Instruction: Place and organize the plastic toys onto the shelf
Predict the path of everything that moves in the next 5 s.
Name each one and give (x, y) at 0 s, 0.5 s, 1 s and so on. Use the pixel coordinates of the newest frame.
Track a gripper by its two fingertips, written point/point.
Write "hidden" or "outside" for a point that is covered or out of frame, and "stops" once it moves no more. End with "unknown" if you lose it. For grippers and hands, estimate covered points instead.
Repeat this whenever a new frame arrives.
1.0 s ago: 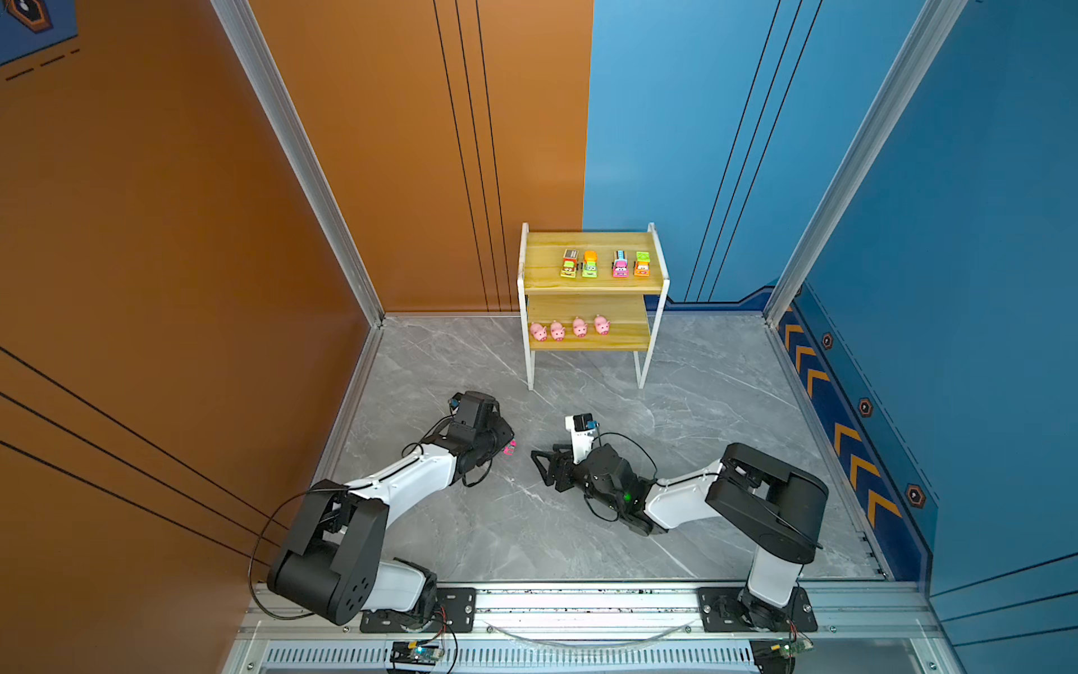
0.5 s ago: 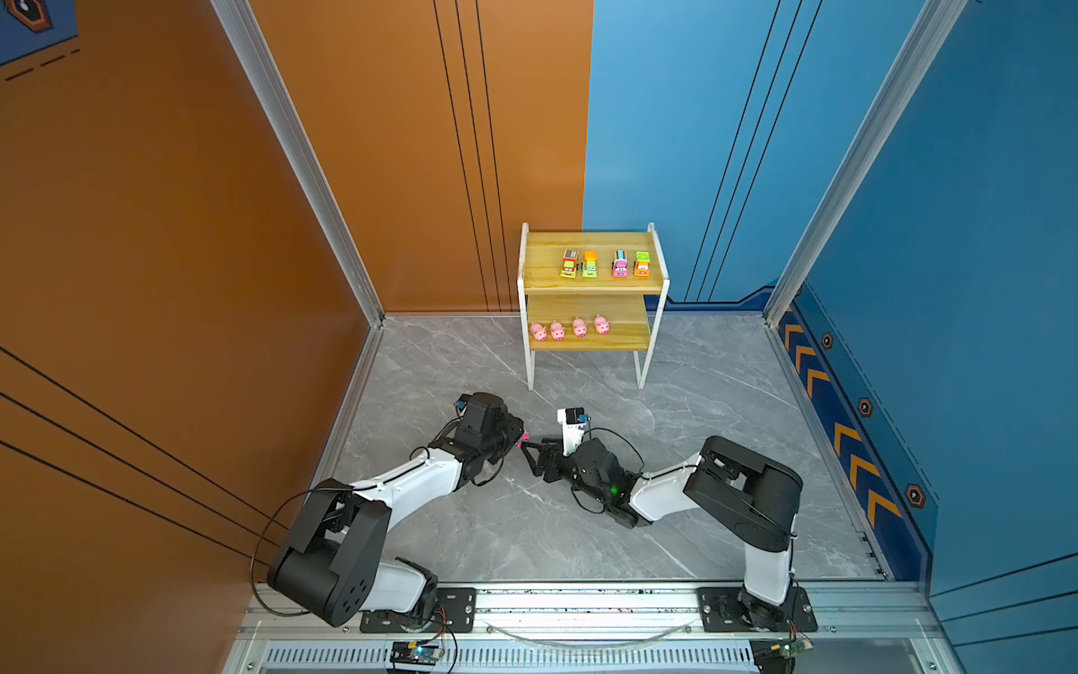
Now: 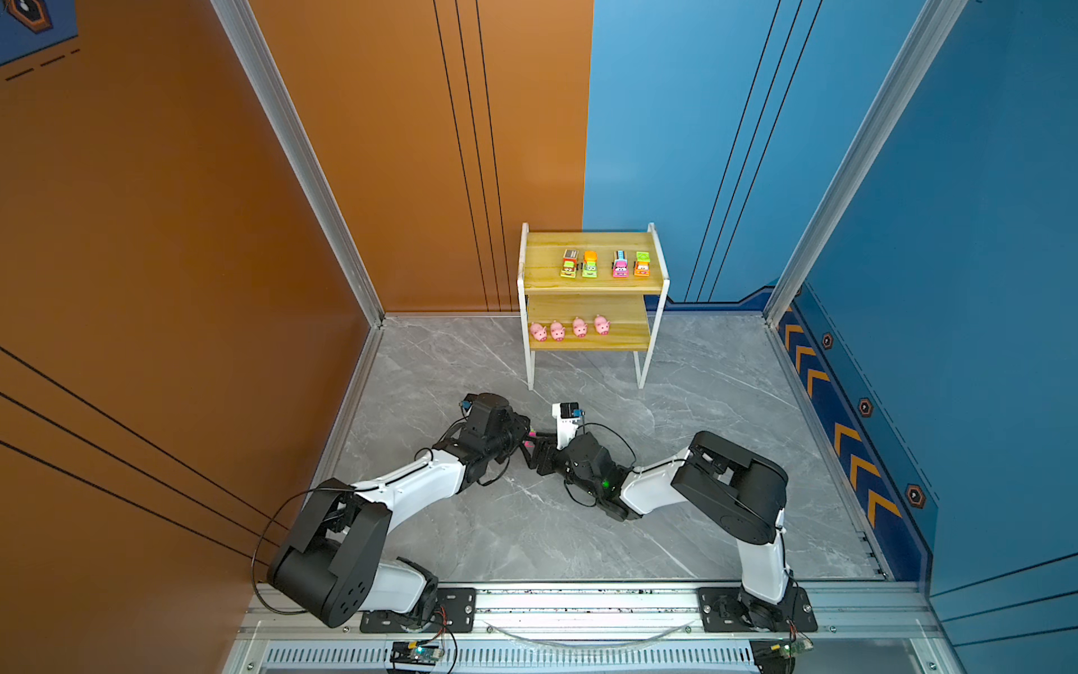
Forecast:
pink and green toy truck: (526, 440) (529, 441) (524, 455) (519, 453) (518, 452) (517, 452) (515, 452) (513, 451) (511, 432) (509, 362) hidden
robot's left gripper: (522, 430)/(529, 420) (524, 426)/(531, 417) (506, 427)/(520, 407) (477, 434)/(494, 413) (478, 441)/(501, 421) (475, 437)/(498, 417) (469, 439)/(493, 420) (468, 438)/(492, 419) (459, 423)/(483, 404) (430, 380)/(459, 363) (442, 385)/(472, 374)
robot's right gripper: (519, 438)/(536, 435) (522, 431)/(534, 430) (532, 438)/(542, 436) (528, 455)/(543, 446) (524, 469)/(540, 448) (512, 462)/(522, 445) (506, 461)/(514, 448) (501, 457)/(507, 447) (502, 444)/(508, 436) (502, 346)/(512, 338) (519, 275)/(531, 271)

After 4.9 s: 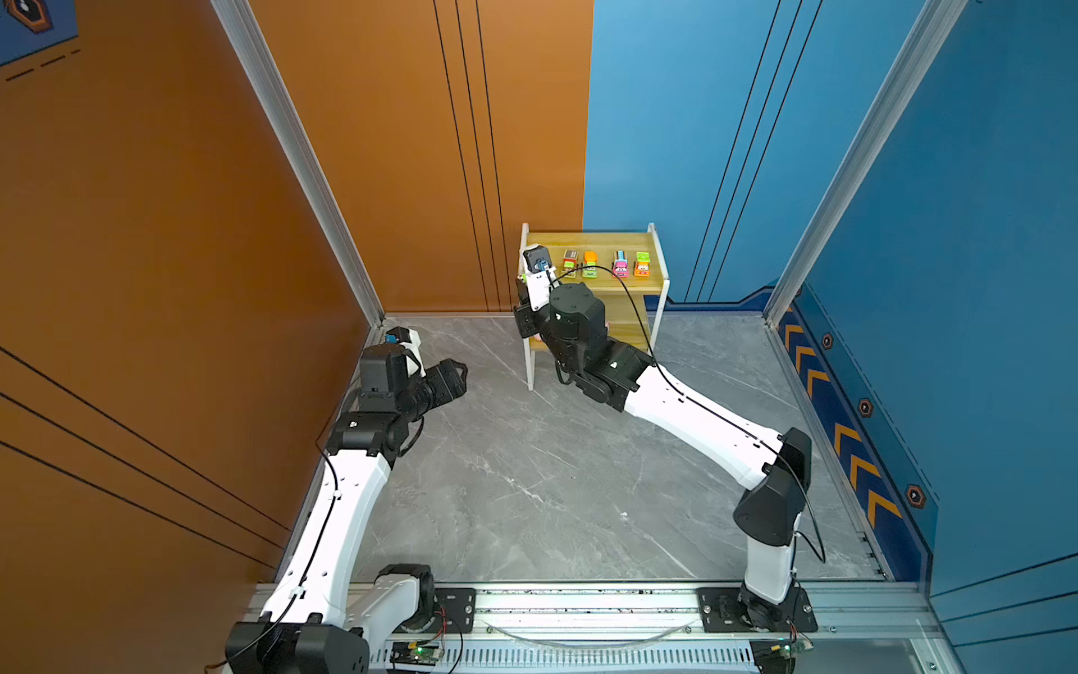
robot's left gripper: (436, 381)/(466, 368) (457, 387)/(486, 379) (461, 388)/(490, 379) (462, 388)/(491, 380) (464, 389)/(492, 382) (464, 389)/(492, 382) (464, 389)/(492, 382) (464, 390)/(493, 383) (433, 394)/(471, 381) (386, 412)/(430, 395) (405, 421)/(446, 413)
robot's right gripper: (519, 280)/(531, 276) (525, 261)/(537, 259) (531, 251)/(543, 249) (535, 251)/(547, 249) (533, 258)/(544, 256) (532, 256)/(548, 255) (529, 252)/(548, 251) (532, 224)/(557, 221) (701, 252)/(752, 255) (720, 399)/(764, 409) (711, 405)/(753, 413)

